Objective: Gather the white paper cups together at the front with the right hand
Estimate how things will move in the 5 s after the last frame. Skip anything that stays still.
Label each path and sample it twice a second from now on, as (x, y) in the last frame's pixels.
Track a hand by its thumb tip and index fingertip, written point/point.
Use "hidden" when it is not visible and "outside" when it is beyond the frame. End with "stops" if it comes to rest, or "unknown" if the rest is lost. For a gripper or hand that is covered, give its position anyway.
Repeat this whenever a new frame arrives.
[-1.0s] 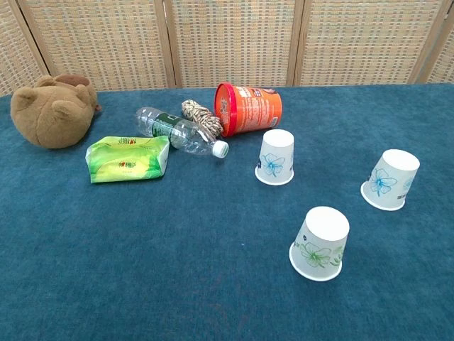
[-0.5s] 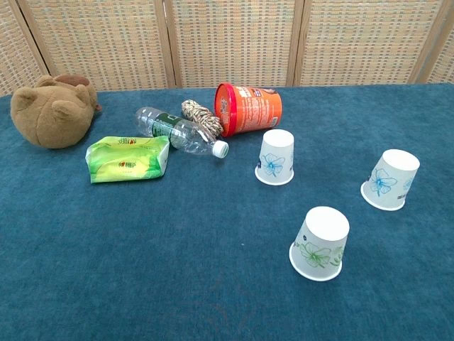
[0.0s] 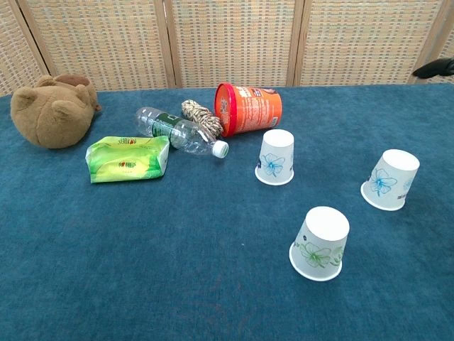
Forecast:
white paper cup with blue flower: (389, 180) (389, 180) (389, 179) (401, 177) (433, 207) (402, 230) (382, 231) (373, 233) stops
five-fingered robot hand: (453, 131)/(414, 74) (420, 174)/(379, 119) (401, 184)/(374, 148) (413, 182)/(392, 155) (453, 217)/(426, 183) (421, 242)/(387, 208) (399, 242)/(366, 210) (405, 255)/(337, 189) (396, 218)/(327, 140) (338, 152)/(289, 87) (291, 155)/(258, 103)

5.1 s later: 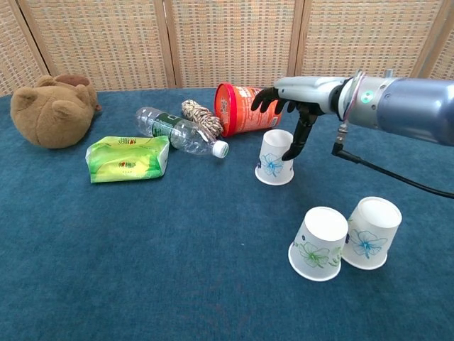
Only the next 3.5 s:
white paper cup with blue flower: (275, 158) (275, 155) (294, 142) (340, 144) (376, 181) (374, 194) (374, 198) (375, 198)
five-fingered robot hand: (282, 159)/(252, 109) (276, 159)/(260, 132) (298, 143)/(281, 119) (351, 148)/(324, 119) (391, 189)/(356, 157) (391, 202)/(354, 171) (397, 208)/(345, 167) (435, 154)/(368, 92)

